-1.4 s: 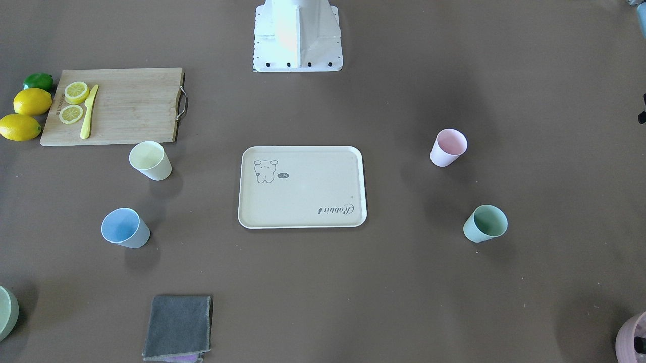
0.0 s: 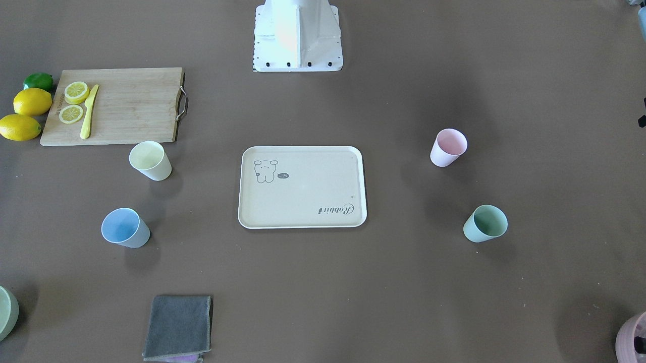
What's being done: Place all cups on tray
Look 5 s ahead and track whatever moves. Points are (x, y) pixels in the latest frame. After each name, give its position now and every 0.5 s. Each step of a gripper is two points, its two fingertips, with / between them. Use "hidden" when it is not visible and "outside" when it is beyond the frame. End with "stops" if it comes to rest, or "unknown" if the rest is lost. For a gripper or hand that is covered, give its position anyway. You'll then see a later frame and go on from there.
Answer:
pale yellow cup: (150, 160) (150, 160) (150, 160) (150, 160) (150, 160) (150, 160) (150, 160) (160, 160) (182, 159) (237, 158) (249, 159)
pink cup: (448, 147) (448, 147) (448, 147) (448, 147) (448, 147) (448, 147) (448, 147) (432, 145) (406, 146) (356, 151) (347, 156)
robot's left gripper: outside/(637, 124) outside/(621, 126) (598, 146)/(560, 139) (545, 155)/(509, 150) (504, 156)/(470, 152) (490, 154)/(456, 149) (481, 150)/(451, 146) (465, 147)/(459, 146) (416, 144)/(414, 144) (366, 149)/(364, 149) (357, 159)/(355, 159)
robot's right gripper: outside outside (3, 152)/outside (86, 155)/(47, 169) (134, 154)/(98, 167) (142, 159)/(109, 169) (138, 163)/(124, 167) (135, 162)/(133, 163) (168, 162)/(166, 163) (230, 161)/(228, 161) (246, 159)/(241, 160)

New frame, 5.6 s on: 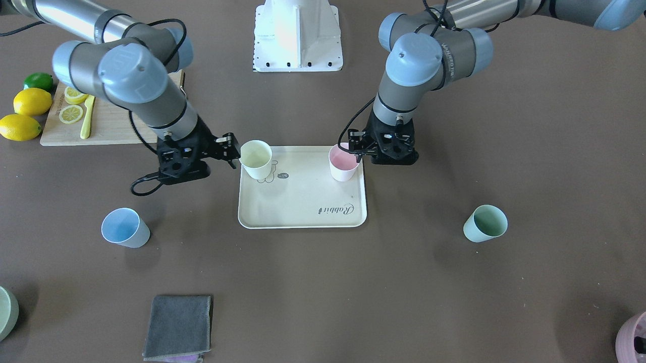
blue cup: (125, 228) (125, 228) (125, 228) (125, 228) (137, 225) (177, 216) (216, 206) (242, 200) (250, 197) stops
green cup: (486, 223) (486, 223) (486, 223) (486, 223) (474, 220) (436, 211) (397, 201) (367, 196) (351, 196) stops
robot's left gripper: (410, 163)/(376, 161) (494, 186)/(452, 181) (522, 205)/(479, 201) (531, 221)/(489, 217) (529, 233)/(492, 229) (494, 225)/(488, 224) (442, 213)/(441, 212) (371, 197)/(370, 197) (360, 197)/(355, 196) (404, 201)/(368, 198) (517, 197)/(476, 191)
robot's right gripper: (204, 176)/(167, 184) (103, 215)/(59, 225) (96, 227)/(52, 234) (118, 223)/(79, 229) (121, 229)/(97, 232) (138, 227)/(137, 227) (198, 212)/(197, 212) (234, 199)/(233, 199) (245, 195)/(235, 196) (213, 199)/(177, 204) (85, 210)/(43, 221)

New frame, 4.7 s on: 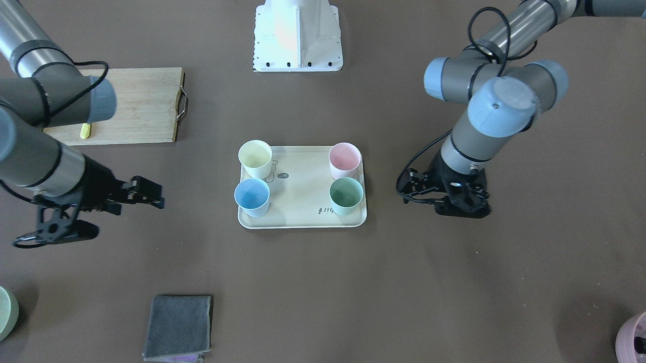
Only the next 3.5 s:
robot's left gripper: (447, 202)/(409, 198) (574, 187)/(531, 180) outside/(610, 153) outside/(624, 138) outside/(625, 128) stops
robot's right gripper: (161, 205)/(121, 211) (31, 208)/outside outside outside outside outside outside outside

